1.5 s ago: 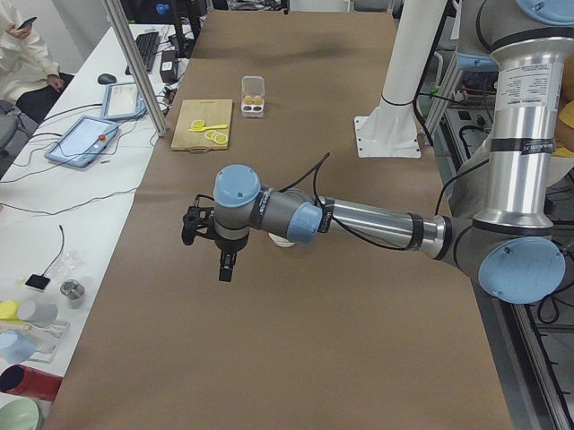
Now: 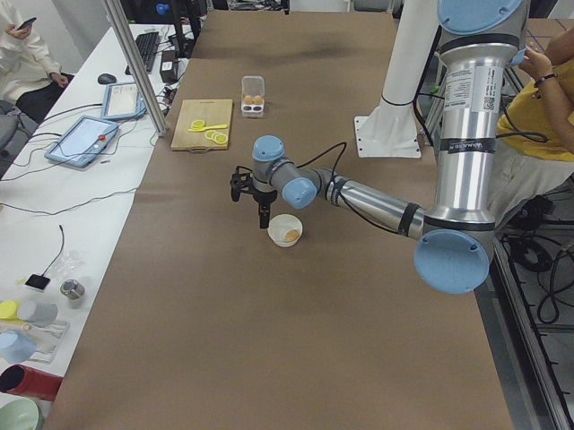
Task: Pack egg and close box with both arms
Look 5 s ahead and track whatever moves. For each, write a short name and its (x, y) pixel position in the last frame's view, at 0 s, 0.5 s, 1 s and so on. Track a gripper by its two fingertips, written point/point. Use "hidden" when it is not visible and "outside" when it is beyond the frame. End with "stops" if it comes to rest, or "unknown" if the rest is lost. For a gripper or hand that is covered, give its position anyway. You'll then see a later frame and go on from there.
robot's left gripper: (262, 228)/(263, 206) (269, 232)/(268, 212) (274, 235)/(273, 215) (278, 233)/(277, 214) (281, 234)/(279, 216) (282, 236)/(277, 218) (282, 234)/(275, 216) (284, 231)/(276, 216) (289, 237)/(281, 221) stops

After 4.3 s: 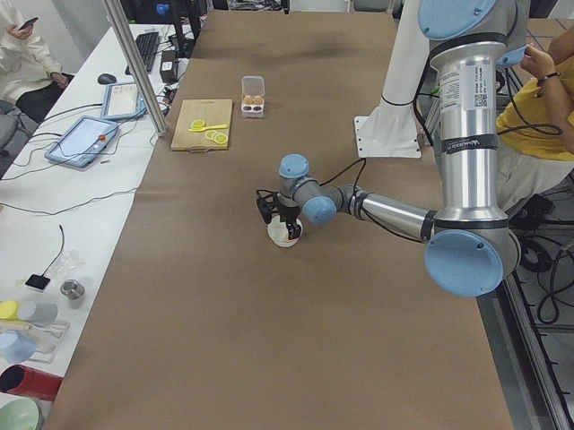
brown egg: (291, 236) (292, 236) (292, 236) (292, 236) (292, 235) (291, 234) (291, 230) (291, 225) (290, 220) (273, 196) (260, 157)
robot's left gripper: (290, 239)/(283, 223) (292, 239)/(284, 223) (294, 237)/(287, 222) (294, 242)/(287, 227) (293, 242)/(286, 227) (292, 239)/(287, 227) (296, 238)/(291, 227) (297, 236)/(293, 226) (296, 226)/(292, 216) (281, 205)/(277, 196) (265, 164)/(262, 155)

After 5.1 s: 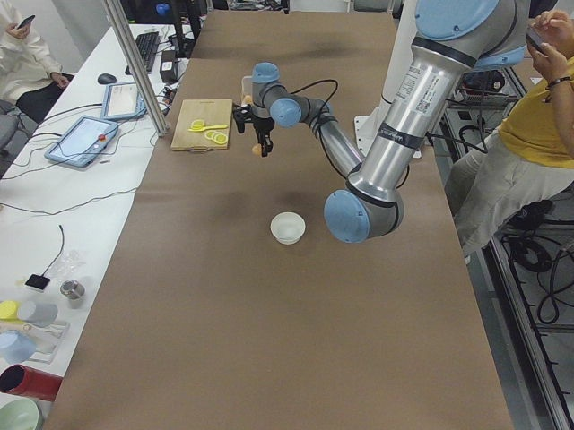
brown egg: (257, 150) (259, 132) (256, 121) (252, 111) (251, 106) (253, 105) stops
robot's left gripper: (264, 158)/(261, 149) (264, 134)/(262, 126) (258, 121)/(258, 112) (252, 112)/(254, 103) (249, 110)/(252, 103) (252, 112)/(256, 105) (253, 107)/(258, 101) (253, 104)/(258, 99) stops

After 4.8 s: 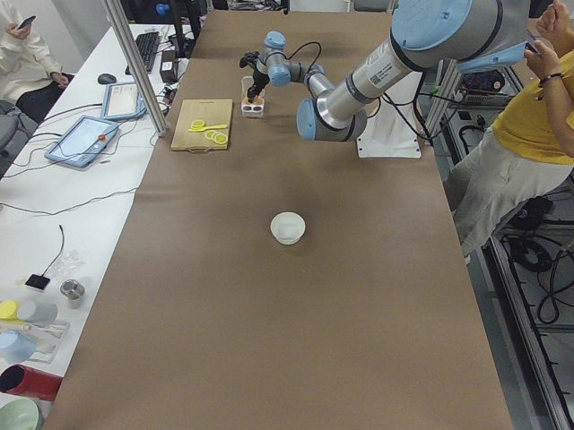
robot's left gripper: (250, 102)/(255, 98) (252, 101)/(258, 96) (251, 101)/(258, 95) (249, 99)/(258, 91) (240, 103)/(251, 92) (224, 121)/(235, 106) (211, 157)/(220, 138) (213, 204)/(221, 182) (211, 232)/(217, 206) (218, 246)/(222, 219) (218, 244)/(222, 216)
robot's right gripper: (286, 15)/(285, 6) (286, 15)/(285, 6) (286, 15)/(285, 7) (286, 15)/(285, 7) (286, 15)/(285, 6) (286, 15)/(285, 6) (286, 15)/(285, 6) (286, 14)/(284, 6) (286, 14)/(284, 5) (284, 15)/(283, 8) (277, 28)/(276, 24)

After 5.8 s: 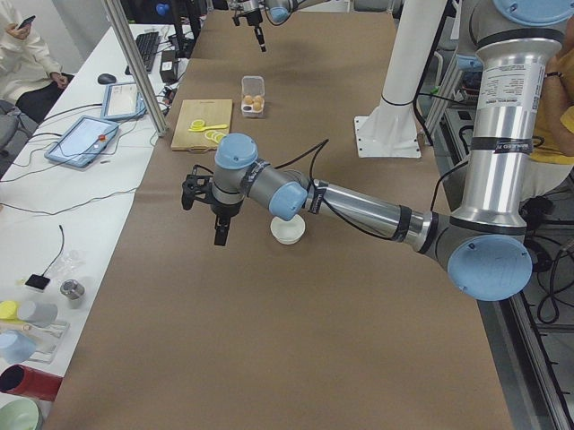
robot's left gripper: (219, 243)/(223, 216) (218, 242)/(223, 215) (218, 241)/(222, 213) (217, 240)/(222, 213) (218, 240)/(222, 213) (218, 241)/(222, 214) (219, 243)/(223, 216) (219, 248)/(223, 220) (221, 256)/(223, 228) (222, 263)/(224, 236) (220, 282)/(224, 253)
robot's right gripper: (263, 55)/(263, 55) (258, 69)/(258, 69) (255, 79)/(255, 79) (253, 86)/(253, 86) (249, 87)/(249, 87) (242, 75)/(242, 74) (243, 58)/(243, 52) (246, 39)/(247, 32) (257, 29)/(257, 22) (269, 23)/(269, 15) (273, 21)/(273, 13)

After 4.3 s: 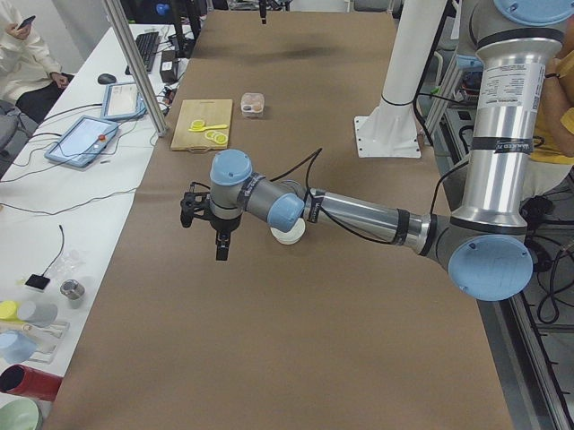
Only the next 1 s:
robot's left gripper: (221, 258)/(223, 231) (222, 274)/(224, 246) (221, 288)/(226, 258)

